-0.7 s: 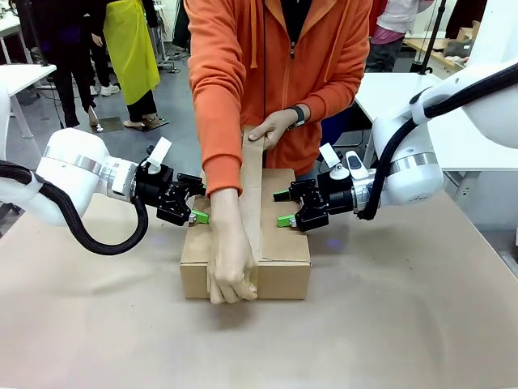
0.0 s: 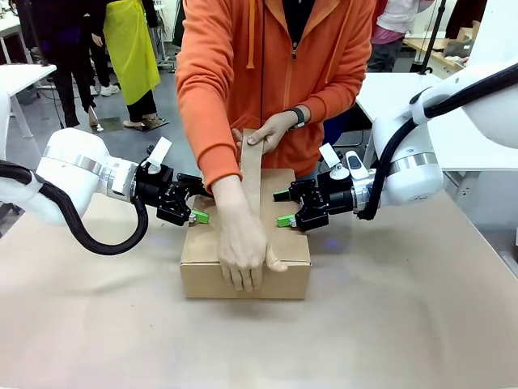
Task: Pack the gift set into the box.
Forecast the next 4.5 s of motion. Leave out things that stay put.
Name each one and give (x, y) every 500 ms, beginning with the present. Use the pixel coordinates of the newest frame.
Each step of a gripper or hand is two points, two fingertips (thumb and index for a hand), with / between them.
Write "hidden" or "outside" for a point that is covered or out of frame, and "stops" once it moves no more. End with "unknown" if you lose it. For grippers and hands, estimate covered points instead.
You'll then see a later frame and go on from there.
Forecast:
hand on the left: (287, 268)/(257, 287) (276, 226)/(260, 263) (270, 188)/(259, 231) (269, 165)/(256, 208) (265, 162)/(256, 201) (260, 162)/(253, 193) (255, 159)/(249, 181) (251, 156)/(244, 169) (214, 174)/(210, 183) (201, 180)/(197, 188)
hand on the right: (248, 142)/(234, 130) (248, 148)/(233, 133) (245, 142)/(242, 144) (245, 137)/(250, 153) (250, 151)/(254, 163) (259, 163)/(261, 173) (268, 169)/(272, 178) (278, 174)/(283, 184) (285, 177)/(291, 186) (288, 176)/(296, 186)
robot's left gripper: (208, 219)/(217, 195) (208, 219)/(217, 195) (208, 219)/(217, 195) (208, 220)/(217, 195) (208, 220)/(217, 195) (208, 220)/(217, 195) (208, 220)/(217, 195) (208, 219)/(217, 195) (179, 193)/(192, 167) (109, 165)/(123, 136)
robot's right gripper: (273, 199)/(277, 221) (273, 199)/(277, 221) (273, 200)/(277, 222) (273, 200)/(277, 222) (273, 200)/(277, 222) (273, 200)/(277, 222) (273, 200)/(277, 222) (273, 200)/(277, 222) (294, 170)/(298, 193) (357, 133)/(356, 155)

